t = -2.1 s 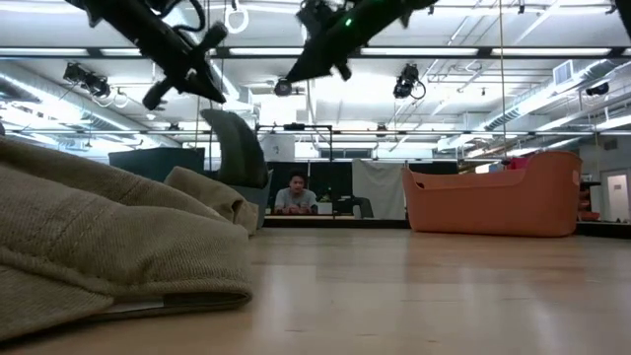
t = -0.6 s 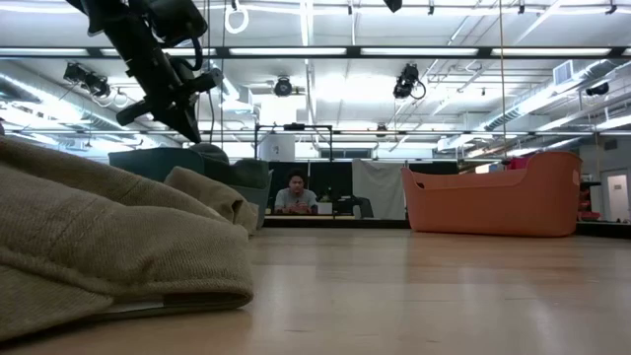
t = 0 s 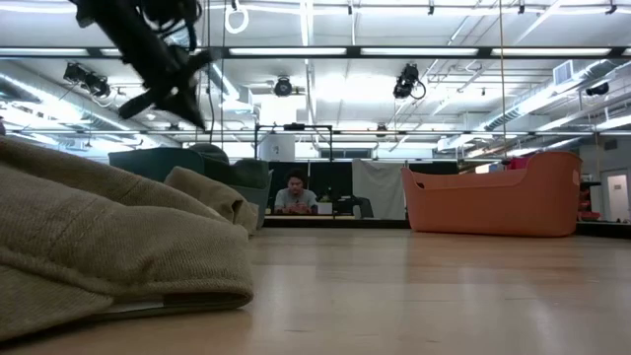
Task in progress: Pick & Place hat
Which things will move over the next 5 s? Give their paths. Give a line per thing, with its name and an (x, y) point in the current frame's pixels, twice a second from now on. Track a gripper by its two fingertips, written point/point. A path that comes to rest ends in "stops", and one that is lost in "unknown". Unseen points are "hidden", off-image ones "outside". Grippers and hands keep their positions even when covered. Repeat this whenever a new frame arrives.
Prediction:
robot's left gripper: (204, 130)/(204, 130) (233, 75)/(234, 72) (211, 84)/(218, 60) (154, 161)/(163, 138) (163, 160)/(174, 141) (145, 127)/(155, 101) (160, 71)/(164, 47) (183, 38)/(184, 13) (166, 72)/(168, 53) (150, 139)/(164, 129) (178, 182)/(195, 175)
robot's right gripper: outside outside outside outside (375, 1)/(375, 2) (336, 17)/(337, 36) (262, 104)/(273, 118) (220, 150)/(236, 157) (222, 162)/(238, 169) (251, 128)/(264, 137) (299, 48)/(306, 64)

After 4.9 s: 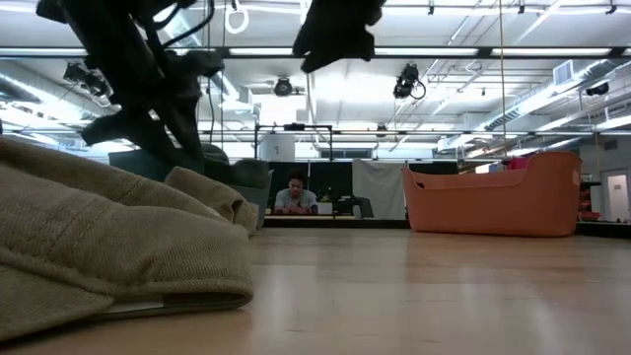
tan baseball cap: (192, 208) (192, 211) (256, 168) (299, 95) (334, 36) (353, 44) (413, 69) (468, 94) (478, 141) (483, 169) (485, 174)
robot's left gripper: (185, 170)/(201, 161) (176, 207)/(190, 202) (242, 148)/(244, 147) (302, 40)/(303, 38) (312, 8)/(313, 7) (318, 12)/(320, 8) (313, 29)/(324, 7) stops
robot's right gripper: (295, 57)/(303, 72) (314, 53)/(319, 68) (331, 58)/(333, 70) (337, 23)/(331, 29) (327, 12)/(321, 20) (332, 28)/(332, 28) (397, 81)/(397, 81) (452, 68)/(452, 68) (465, 124)/(465, 124) (469, 165)/(469, 165) (472, 169)/(467, 165)

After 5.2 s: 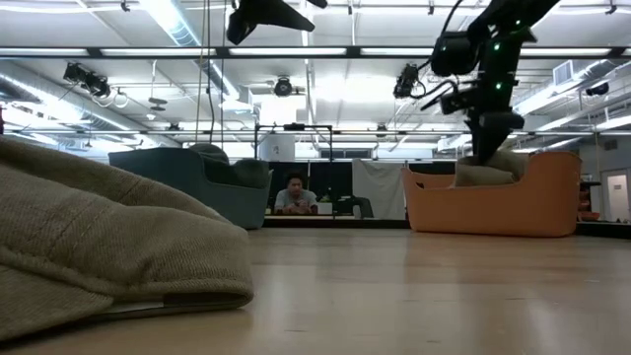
tan baseball cap: (104, 242) (104, 242) (104, 242) (104, 242) (104, 242) (104, 246) (148, 94) (315, 104) (331, 87) (347, 71) (373, 67)
robot's left gripper: (313, 28)/(325, 7) (248, 56)/(255, 28) (147, 18)/outside (68, 113)/(41, 63) outside outside (70, 11)/(66, 9) (267, 91)/(266, 91) (330, 52)/(329, 52) (316, 53)/(315, 53) (341, 47)/(341, 47)
robot's right gripper: (480, 166)/(475, 161) (474, 108)/(474, 109) (440, 69)/(441, 80) (421, 76)/(420, 88) (424, 82)/(419, 93) (423, 81)/(419, 92) (404, 15)/(393, 38) outside/(388, 16) (354, 64)/(343, 76) (351, 53)/(337, 63) (369, 57)/(352, 70)

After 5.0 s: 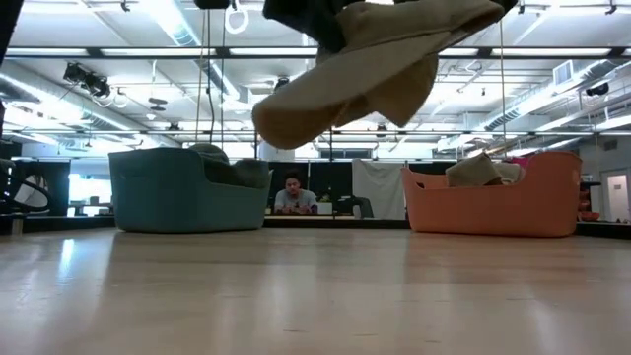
tan baseball cap: (373, 67) (381, 57) (390, 81) (400, 105) (419, 150) (467, 127) (494, 138) (489, 160) (487, 165) stops
robot's left gripper: (341, 47)/(341, 47) (359, 24)/(358, 24) (366, 26)/(364, 26) (372, 32)/(368, 29) (365, 54)/(360, 43) (345, 82)/(348, 73) (354, 81)/(359, 73) stops
robot's right gripper: (369, 57)/(352, 70) (372, 59)/(352, 67) (378, 92)/(372, 94) (380, 105)/(379, 105) (404, 117)/(404, 117) (473, 85)/(473, 85) (497, 104)/(497, 104) (497, 154)/(496, 154) (508, 156)/(504, 151) (462, 103)/(463, 104) (471, 162)/(471, 162)

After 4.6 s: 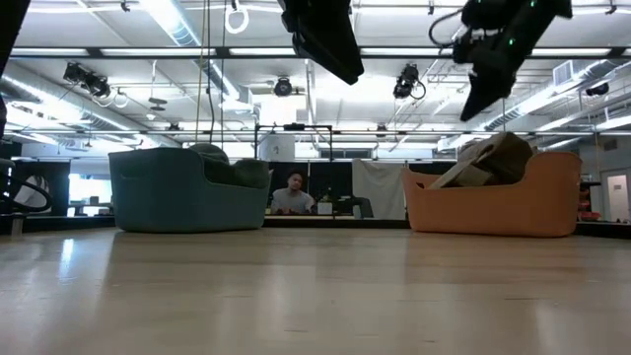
tan baseball cap: (487, 165) (490, 169) (493, 174) stops
robot's left gripper: (354, 81)/(359, 73) (353, 82)/(358, 74) (352, 82)/(357, 74) (345, 50)/(350, 37) outside outside (205, 25)/(207, 4) (171, 51)/(171, 31) (167, 75)/(165, 58) (167, 88)/(165, 83) (169, 94)/(169, 94)
robot's right gripper: (461, 116)/(461, 116) (475, 168)/(475, 168) (484, 196)/(484, 196) (474, 130)/(474, 130) outside outside outside outside (507, 6)/(507, 6) (507, 25)/(507, 25) (503, 75)/(503, 75)

